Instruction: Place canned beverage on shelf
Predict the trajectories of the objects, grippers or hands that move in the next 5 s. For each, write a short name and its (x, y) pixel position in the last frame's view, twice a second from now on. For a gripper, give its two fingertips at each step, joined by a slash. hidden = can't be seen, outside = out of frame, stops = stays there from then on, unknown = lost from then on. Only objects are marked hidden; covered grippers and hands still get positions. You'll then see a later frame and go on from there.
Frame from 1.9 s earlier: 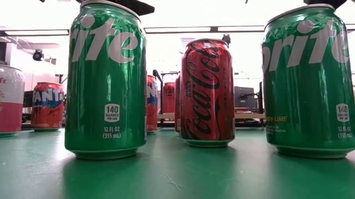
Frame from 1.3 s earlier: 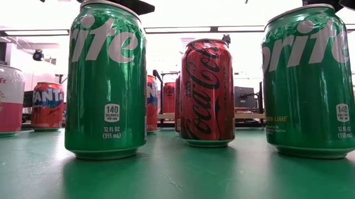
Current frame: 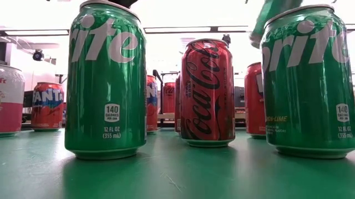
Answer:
green Sprite can: (275, 19) (223, 1) (203, 10) (198, 16) (196, 18) (186, 14) (168, 6) (142, 3) (135, 3) stops
robot's left gripper: outside outside outside (175, 5)/outside (193, 20)/(198, 9) (197, 25)/(202, 16) (175, 9)/(182, 0) (141, 0)/outside (135, 5)/(149, 3) (136, 4)/(149, 1) (139, 3)/outside
robot's right gripper: outside outside outside outside/(215, 2) outside/(212, 5) outside/(211, 4) outside outside outside outside outside

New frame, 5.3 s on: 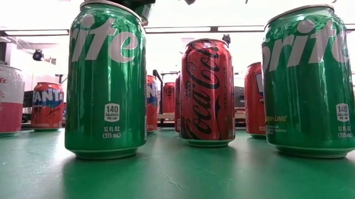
green Sprite can: (135, 3) (138, 1) (160, 0) (205, 12) (226, 51) (234, 78) (236, 82) (236, 82) (236, 83) (236, 85) (236, 90)
robot's left gripper: (139, 3)/outside outside outside outside outside outside outside outside outside outside outside
robot's right gripper: outside outside outside outside/(208, 4) (216, 51)/(228, 53) (225, 74)/(238, 74) (226, 77)/(239, 76) (226, 77)/(239, 77) (227, 78)/(240, 77) (228, 80)/(243, 80) (229, 88)/(245, 87)

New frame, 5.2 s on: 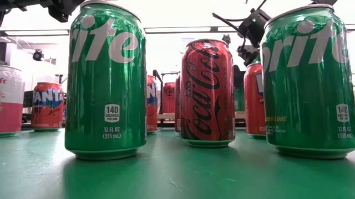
green Sprite can: (236, 92) (236, 92) (236, 92) (236, 92) (237, 92) (239, 92) (243, 93) (243, 93) (243, 93) (246, 93) (248, 93)
robot's right gripper: (229, 89)/(246, 87) (221, 59)/(238, 59) (211, 44)/(221, 50) (233, 66)/(233, 66) (235, 72)/(235, 72) (247, 74)/(247, 74) (245, 69)/(245, 69) (236, 71)/(236, 71) (238, 74)/(238, 74) (240, 76)/(241, 76) (243, 73)/(243, 73)

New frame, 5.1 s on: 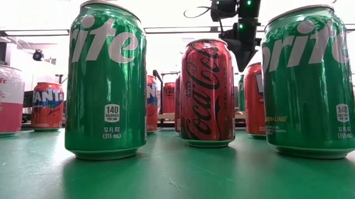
robot's right gripper: (240, 70)/(240, 70) (246, 71)/(246, 71) (251, 72)/(252, 72) (244, 71)/(244, 71) (240, 74)/(241, 74) (242, 75)/(242, 75) (246, 76)/(246, 76) (249, 75)/(249, 75) (239, 67)/(239, 67) (234, 74)/(234, 74) (245, 81)/(245, 81)

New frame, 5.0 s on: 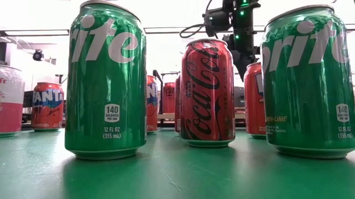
robot's right gripper: (245, 81)/(245, 81) (246, 77)/(246, 77) (260, 65)/(260, 65) (266, 71)/(266, 71) (262, 75)/(263, 75) (255, 77)/(255, 76) (254, 77)/(254, 77) (259, 75)/(259, 75) (254, 75)/(254, 75) (254, 76)/(255, 76) (251, 76)/(251, 76)

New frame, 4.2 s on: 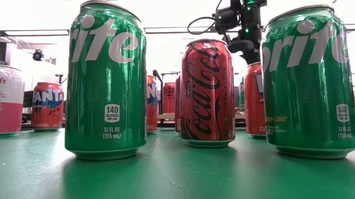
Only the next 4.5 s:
green Sprite can: (249, 94) (247, 94) (246, 95) (246, 95) (244, 95) (242, 95) (240, 95) stops
robot's right gripper: (254, 75)/(254, 75) (253, 76)/(253, 76) (256, 76)/(256, 76) (256, 80)/(256, 80) (252, 84)/(252, 84) (250, 85)/(251, 85) (249, 85)/(249, 85) (245, 86)/(245, 86) stops

